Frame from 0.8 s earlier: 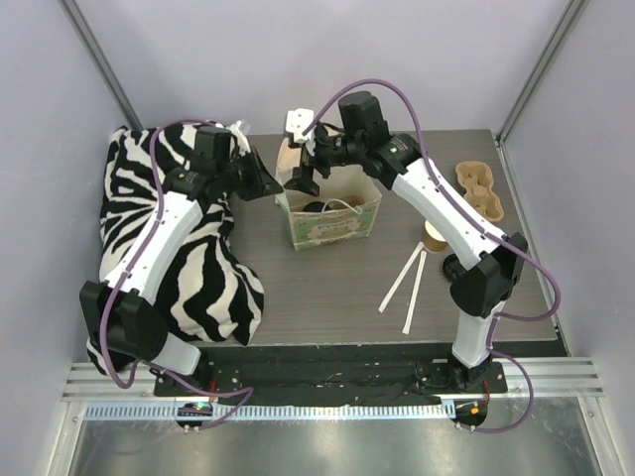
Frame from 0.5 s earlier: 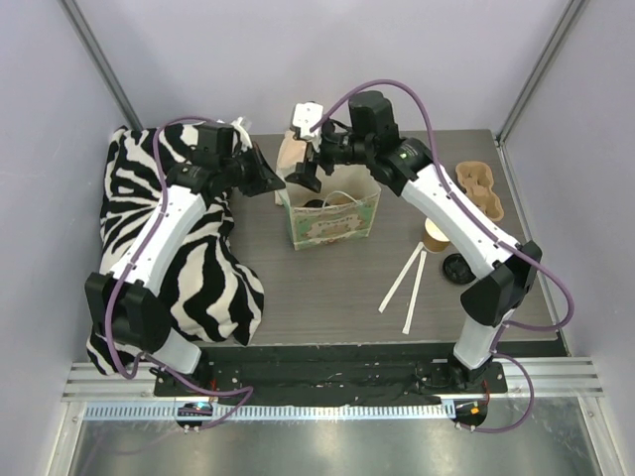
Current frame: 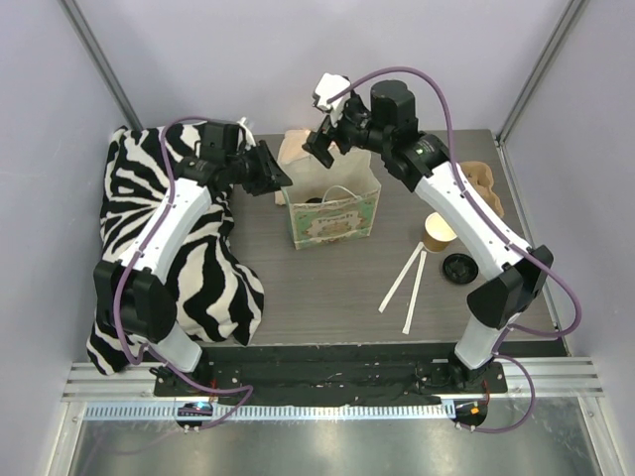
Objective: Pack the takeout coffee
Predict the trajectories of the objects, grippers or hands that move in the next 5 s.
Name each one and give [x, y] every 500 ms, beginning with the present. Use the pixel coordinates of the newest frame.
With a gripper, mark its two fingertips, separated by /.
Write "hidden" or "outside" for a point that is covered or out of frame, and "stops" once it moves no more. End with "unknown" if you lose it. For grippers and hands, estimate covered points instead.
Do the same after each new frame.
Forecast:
white wrapped straw: [401, 278] [401, 278] [401, 278] [401, 278] [401, 278] [401, 278] [401, 278] [401, 278] [401, 278] hidden [290, 235]
robot's left gripper: [283, 187]/[291, 182] [280, 181]/[299, 170] [255, 159]/[278, 145] [228, 164]/[251, 151] [212, 173]/[236, 162] [215, 187]/[238, 176] [214, 187]/[237, 177] [218, 186]/[239, 176] stops
robot's right gripper: [304, 146]/[323, 110] [320, 134]/[344, 102] [371, 120]/[404, 95] [413, 259]/[424, 228] [401, 305]/[394, 290] [391, 302]/[385, 293] [360, 300]/[360, 300] [390, 309]/[381, 294] [391, 299]/[386, 293] [384, 300]/[384, 300] [308, 256]/[308, 256]

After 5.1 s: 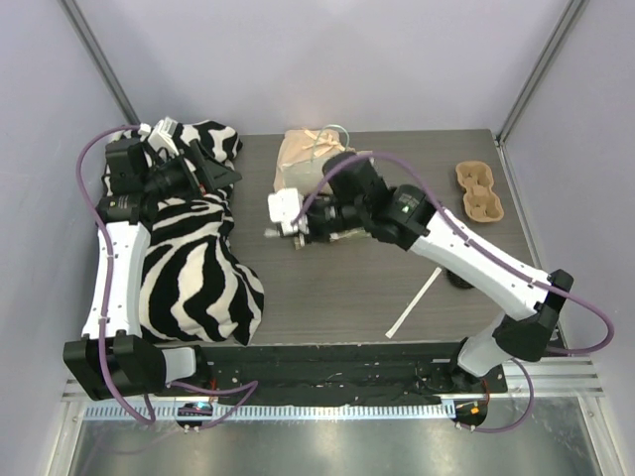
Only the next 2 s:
white wrapped straw: [290, 235] [276, 145] [320, 167] [341, 179] hidden
robot's left gripper: [219, 184]/[239, 174] [219, 178]/[238, 168] [217, 177]/[237, 166] [217, 178]/[237, 167] [213, 172]/[234, 159]
robot's right gripper: [283, 232]/[283, 232] [270, 106]/[270, 106] [304, 153]/[304, 153] [321, 180]/[325, 166] [298, 144]/[315, 112]

